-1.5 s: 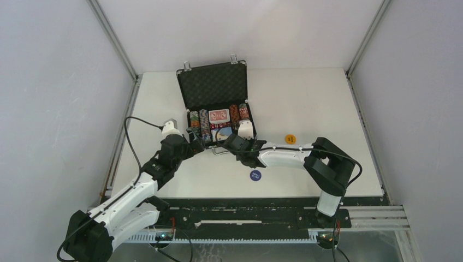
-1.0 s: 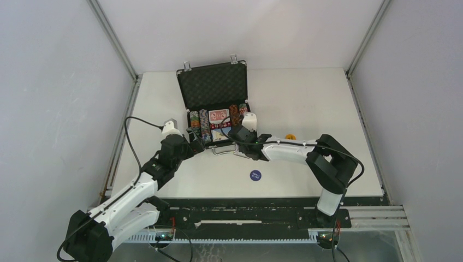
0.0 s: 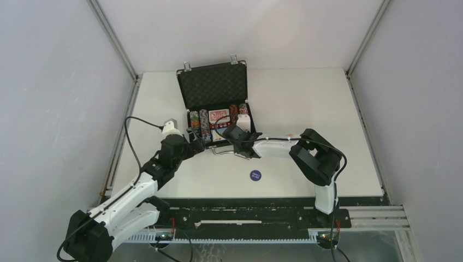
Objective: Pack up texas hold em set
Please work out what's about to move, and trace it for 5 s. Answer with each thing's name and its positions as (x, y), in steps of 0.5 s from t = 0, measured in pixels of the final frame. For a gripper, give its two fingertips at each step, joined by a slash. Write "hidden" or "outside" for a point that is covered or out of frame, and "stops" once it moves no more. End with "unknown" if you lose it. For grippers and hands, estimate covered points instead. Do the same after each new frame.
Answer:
robot's right gripper: (241, 146)/(241, 146) (241, 149)/(242, 149) (235, 147)/(252, 146) (235, 153)/(251, 152) (234, 153)/(250, 152) (234, 154)/(249, 153) (233, 156)/(248, 155) (234, 156)/(247, 155) (236, 155)/(249, 154) (230, 146)/(244, 144) (219, 131)/(232, 128)

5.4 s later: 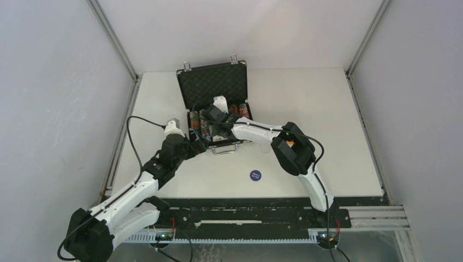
robot's left gripper: (190, 147)/(206, 140) (190, 148)/(207, 141) (193, 148)/(209, 141) (199, 142)/(216, 135) stops
robot's right gripper: (216, 130)/(229, 127) (226, 128)/(243, 125) (262, 156)/(279, 155) (259, 149)/(276, 149) (258, 143)/(274, 144) (257, 145)/(271, 145) (258, 147)/(269, 147) (260, 148)/(271, 148) (257, 144)/(267, 144) (234, 127)/(244, 125) (218, 120)/(227, 118)

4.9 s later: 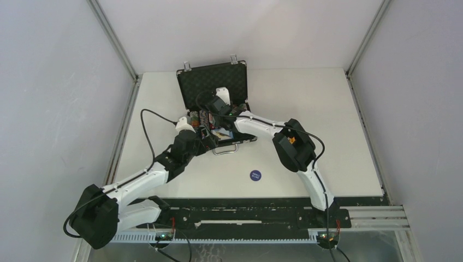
robot's right gripper: (218, 120)/(228, 119) (215, 115)/(230, 112) (247, 122)/(264, 121) (276, 136)/(293, 138) (284, 137)/(296, 140) (281, 136)/(296, 141) (282, 135)/(295, 141) (284, 137)/(294, 141) (282, 138)/(291, 141) (280, 134)/(295, 139) (281, 134)/(293, 138)

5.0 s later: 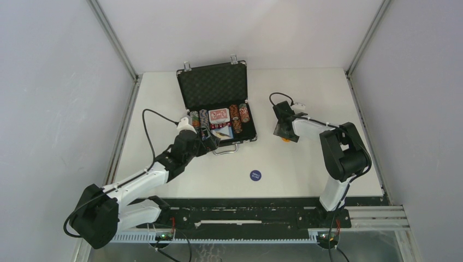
yellow blind button: (286, 136) (284, 135) (261, 128) (260, 126) (262, 128) (265, 131) hidden (265, 131) stops
robot's right gripper: (281, 134)/(293, 138) (280, 135)/(289, 138) (271, 133)/(280, 134) (257, 122)/(271, 124) (256, 116)/(270, 119) (259, 129)/(273, 131) (260, 137)/(273, 139) (260, 131)/(274, 133) (261, 129)/(273, 131) stops

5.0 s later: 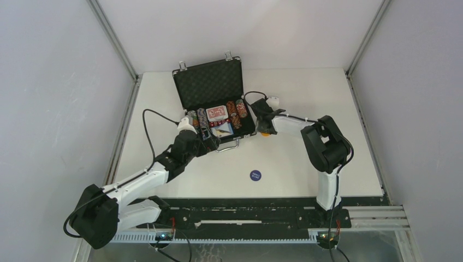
yellow blind button: (265, 131) (268, 136) (264, 134) (246, 127) (229, 128) (221, 132) stops
robot's right gripper: (261, 130)/(271, 131) (265, 135)/(274, 136) (261, 133)/(271, 133) (240, 123)/(251, 123) (224, 125)/(234, 124) (212, 131)/(223, 128) (214, 133)/(229, 130) (245, 147)/(261, 144) (247, 171)/(262, 166) (245, 176)/(260, 171) (244, 179)/(258, 175)

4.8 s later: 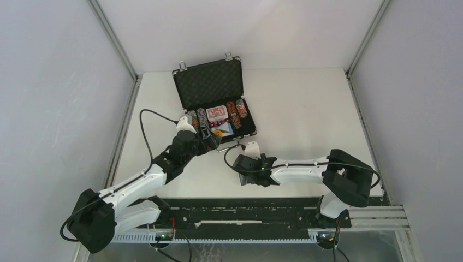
robot's right gripper: (244, 178)/(259, 174) (245, 180)/(256, 176) (247, 179)/(257, 177) (247, 171)/(256, 168) (242, 167)/(257, 162) (244, 177)/(258, 173) (244, 175)/(255, 172) (246, 174)/(256, 171) (249, 170)/(259, 167) (238, 143)/(248, 140) (216, 117)/(230, 113)

